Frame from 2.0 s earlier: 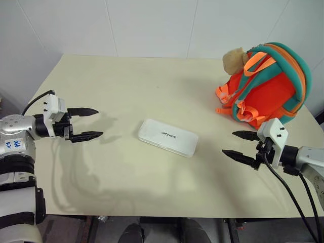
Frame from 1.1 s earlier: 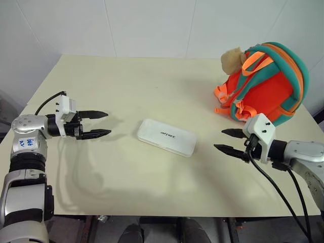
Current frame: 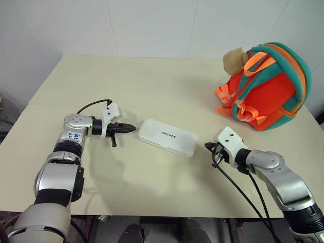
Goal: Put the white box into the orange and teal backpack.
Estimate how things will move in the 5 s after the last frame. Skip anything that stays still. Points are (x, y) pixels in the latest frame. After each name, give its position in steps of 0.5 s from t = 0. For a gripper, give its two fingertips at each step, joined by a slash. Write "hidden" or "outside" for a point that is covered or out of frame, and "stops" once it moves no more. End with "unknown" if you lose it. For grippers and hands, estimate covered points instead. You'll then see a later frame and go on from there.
white plastic box: (168, 138) (169, 138) (167, 143) (167, 150) (167, 153) stops
left gripper: (136, 128)/(136, 129) (141, 130)/(140, 131) (138, 137)/(137, 138) (136, 149)/(135, 151) (135, 154)/(134, 156) (134, 155)/(133, 156) (141, 141)/(140, 142) (148, 148)/(148, 149) (143, 145)/(143, 148) (130, 137)/(131, 142) (120, 139)/(124, 153)
right gripper: (205, 144)/(205, 145) (198, 142)/(198, 143) (197, 144)/(197, 145) (198, 148)/(198, 149) (198, 150)/(198, 152) (198, 155)/(198, 157) (198, 156)/(198, 157) (197, 155)/(197, 157) (198, 155)/(198, 158) (199, 154)/(198, 161) (212, 146)/(206, 162)

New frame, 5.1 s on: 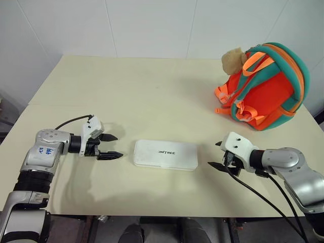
white plastic box: (166, 155) (166, 155) (166, 155) (166, 155) (166, 155) (166, 156) (165, 156) (165, 156) (166, 153) (165, 148) (156, 133)
left gripper: (118, 139)/(123, 155) (118, 145)/(124, 160) (118, 144)/(124, 156) (123, 148)/(129, 153) (133, 148)/(139, 146) (136, 151)/(141, 150) (139, 154)/(144, 154) (142, 154)/(147, 155) (143, 149)/(149, 149) (143, 143)/(148, 141) (137, 131)/(140, 128)
right gripper: (215, 144)/(208, 162) (218, 137)/(206, 152) (218, 139)/(205, 153) (210, 139)/(198, 154) (209, 138)/(196, 153) (208, 139)/(196, 154) (207, 139)/(196, 155) (206, 140)/(196, 155) (207, 139)/(197, 155) (211, 136)/(200, 151) (230, 124)/(213, 135)

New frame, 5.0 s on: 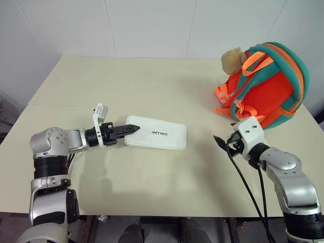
white plastic box: (156, 133) (155, 124) (156, 116) (155, 118) (154, 117) (149, 116) (143, 114) (133, 113) (126, 111) (126, 109) (129, 106)
orange and teal backpack: (266, 87) (266, 87) (266, 87) (265, 85) (262, 85) (257, 85) (253, 85) (236, 103) (217, 127) (214, 133) (215, 132)
tan plush zipper charm: (234, 61) (234, 61) (234, 61) (232, 60) (229, 60) (219, 66) (210, 71) (190, 97) (168, 127) (165, 137) (168, 138)
left gripper: (137, 131)/(140, 128) (134, 125)/(137, 120) (134, 119)/(137, 114) (133, 121)/(136, 116) (133, 120)/(135, 115) (128, 117)/(130, 112) (123, 114)/(125, 110) (112, 112)/(115, 108) (104, 109)/(107, 106) (103, 105)/(105, 105) (104, 100)/(104, 105)
right gripper: (230, 124)/(213, 135) (241, 110)/(226, 117) (246, 93)/(231, 96) (243, 84)/(228, 87) (234, 82)/(229, 84) (223, 86)/(219, 87) (213, 90)/(209, 91) (202, 118)/(199, 121) (193, 155)/(190, 158) (194, 165)/(191, 168) (194, 162)/(192, 165)

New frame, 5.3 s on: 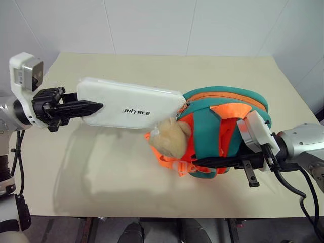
white plastic box: (131, 104) (141, 108) (165, 108) (177, 115) (188, 124) hidden hidden hidden hidden hidden hidden
orange and teal backpack: (215, 131) (214, 128) (212, 128) (213, 128) (213, 131) (211, 131) (205, 129) (200, 126) (198, 125) stops
tan plush zipper charm: (170, 138) (167, 131) (166, 130) (163, 132) (163, 136) (165, 137) (163, 135) (159, 132) (160, 134) (160, 135) (148, 134)
left gripper: (104, 97)/(103, 105) (117, 100)/(115, 111) (147, 98)/(143, 109) (162, 105)/(159, 115) (176, 115)/(172, 125) (189, 123)/(184, 133) (185, 118)/(178, 134) (176, 110)/(167, 135) (162, 104)/(158, 132) (152, 100)/(153, 127) (148, 111)/(155, 139)
right gripper: (194, 160)/(192, 162) (193, 155)/(191, 157) (191, 152)/(189, 154) (188, 152)/(186, 154) (184, 154)/(182, 156) (183, 151)/(181, 153) (182, 149)/(180, 150) (181, 146)/(179, 147) stops

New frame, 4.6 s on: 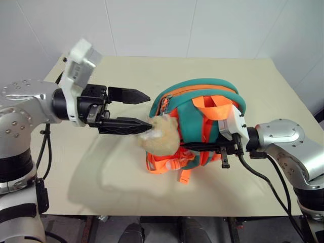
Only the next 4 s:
orange and teal backpack: (196, 124) (195, 125) (194, 124) (190, 124) (185, 123) (183, 123) (186, 123) (186, 123) (189, 124)
tan plush zipper charm: (159, 135) (145, 134) (145, 138) (131, 137) (117, 137) (114, 143) (125, 150) (130, 152) (130, 150)
left gripper: (150, 99)/(152, 127) (147, 114)/(156, 142) (148, 127)/(155, 148) (134, 127)/(139, 147) (119, 128)/(123, 145) (115, 134)/(118, 150) (128, 141)/(127, 156) (135, 143)/(133, 158) (133, 131)/(128, 153)

